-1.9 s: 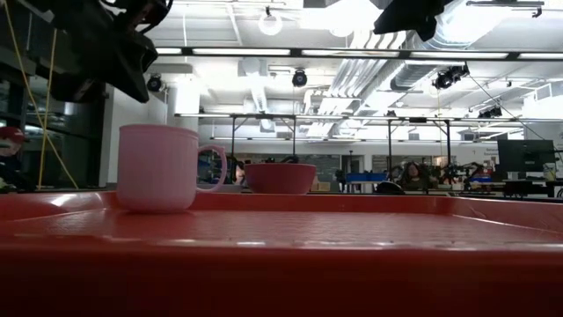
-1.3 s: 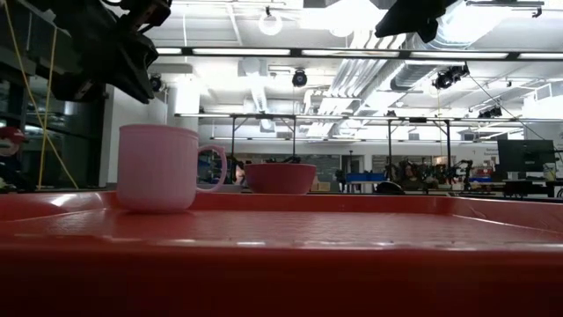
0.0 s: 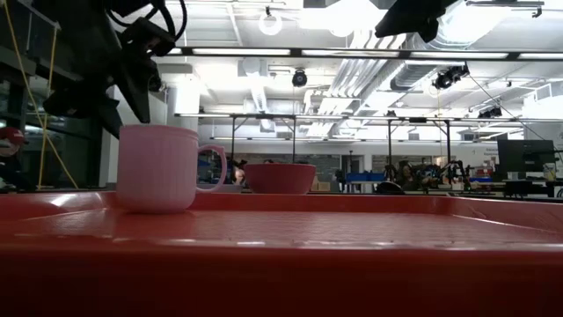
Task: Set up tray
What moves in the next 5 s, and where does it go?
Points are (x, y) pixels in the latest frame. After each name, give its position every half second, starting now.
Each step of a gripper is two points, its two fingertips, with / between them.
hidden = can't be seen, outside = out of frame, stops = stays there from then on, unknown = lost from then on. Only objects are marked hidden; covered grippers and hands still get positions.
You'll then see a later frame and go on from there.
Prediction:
pink mug: (162, 168) (162, 168) (160, 168) (153, 168) (150, 168) (147, 168) stops
robot's left gripper: (123, 139)/(145, 122) (122, 147)/(145, 131) (116, 150)/(137, 138) (119, 149)/(135, 140) (119, 149)/(131, 142) (113, 150)/(124, 145) (117, 133)/(127, 126) (120, 108)/(130, 99) (146, 84)/(153, 73) (139, 80)/(145, 71) (139, 79)/(145, 70)
robot's right gripper: (373, 31)/(374, 34) (373, 31)/(374, 34) (374, 33)/(375, 36) (374, 33)/(376, 37) (375, 33)/(376, 37) (375, 35)/(376, 38) (376, 36)/(377, 39) (376, 36)/(377, 39) (376, 36)/(377, 39) (388, 36)/(388, 39) (407, 27)/(408, 30)

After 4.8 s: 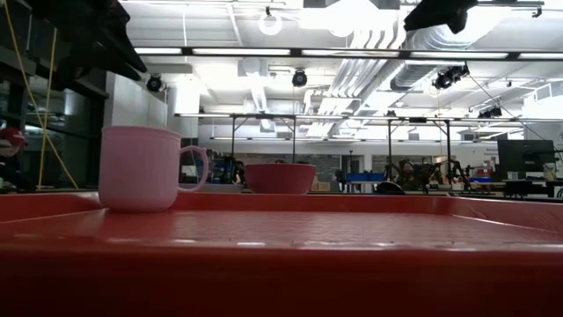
robot's left gripper: (139, 79)/(144, 70) (137, 81)/(142, 73) (137, 83)/(142, 77) (113, 98)/(122, 94) (107, 103)/(118, 97) (103, 106)/(126, 94) (95, 120)/(127, 105) (97, 141)/(132, 132) (92, 162)/(128, 158) (103, 177)/(137, 173) (95, 185)/(131, 183)
robot's right gripper: (404, 25)/(404, 28) (412, 37)/(413, 40) (416, 59)/(417, 63) (415, 67)/(416, 71) stops

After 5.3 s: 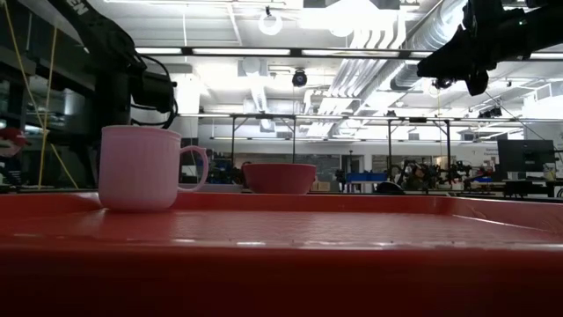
robot's left gripper: (95, 185)/(130, 184) (95, 185)/(130, 184) (94, 185)/(129, 184) (97, 185)/(132, 184) (102, 185)/(135, 183) (100, 184)/(133, 183) (97, 185)/(131, 185) (89, 200)/(124, 202) (99, 200)/(118, 201) (109, 196)/(113, 197) (113, 183)/(114, 183)
robot's right gripper: (416, 69)/(416, 73) (418, 77)/(419, 80) (422, 88)/(423, 90) (411, 84)/(412, 87) (411, 92)/(412, 95) stops

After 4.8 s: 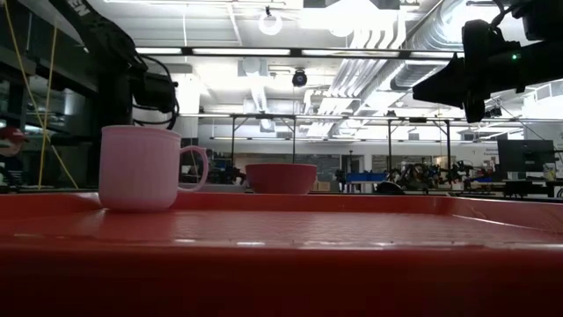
pale pink plate: (184, 192) (181, 187) (178, 174) (176, 150) (179, 122) (195, 77) (206, 50) (220, 24) (233, 4) (247, 0) (253, 2)
robot's left gripper: (114, 185)/(115, 185) (112, 181)/(112, 181) (103, 163)/(104, 163) (106, 147)/(106, 147) (120, 128)/(121, 128) (137, 94)/(138, 94) (146, 77)/(147, 77) (156, 59)/(157, 59) (162, 29)/(162, 29) (156, 14)/(156, 14) (146, 21)/(146, 21)

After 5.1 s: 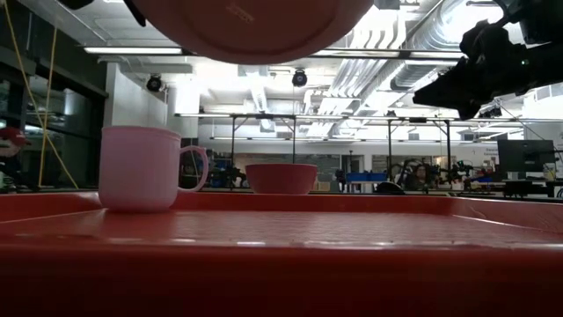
pale pink plate: (254, 3) (273, 12) (281, 28) (280, 43) (265, 52) (258, 77) (225, 120) (198, 152) (194, 172) (195, 189) (195, 196)
robot's left gripper: (144, 24)/(145, 24) (154, 43)/(154, 43) (141, 59)/(142, 59) (139, 78)/(140, 77) (122, 83)/(123, 83) (111, 111)/(112, 111) (98, 129)/(99, 129) (89, 131)/(90, 131) (86, 131)/(91, 131) (73, 131)/(86, 130) (72, 131)/(89, 130)

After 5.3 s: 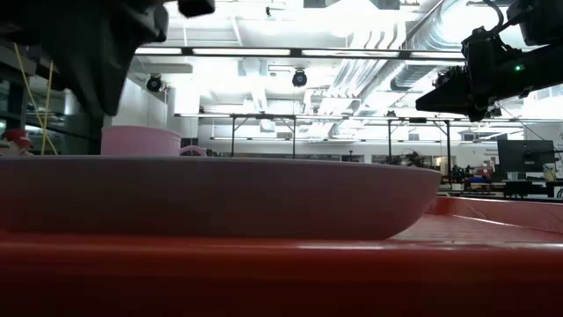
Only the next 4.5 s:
robot's left gripper: (95, 116)/(111, 114) (89, 72)/(103, 71) (110, 41)/(121, 39) (126, 16)/(134, 12) (110, 48)/(116, 43) (117, 68)/(121, 60) (126, 72)/(127, 70) (125, 71)/(127, 68) (120, 78)/(122, 74) (120, 77)/(122, 75)
robot's right gripper: (415, 105)/(416, 107) (415, 105)/(416, 107) (414, 100)/(415, 103) (411, 79)/(411, 82) (406, 78)/(407, 81) (393, 74)/(394, 77) (359, 79)/(361, 82) (335, 97)/(337, 100) (336, 109)/(339, 111) (337, 109)/(339, 111)

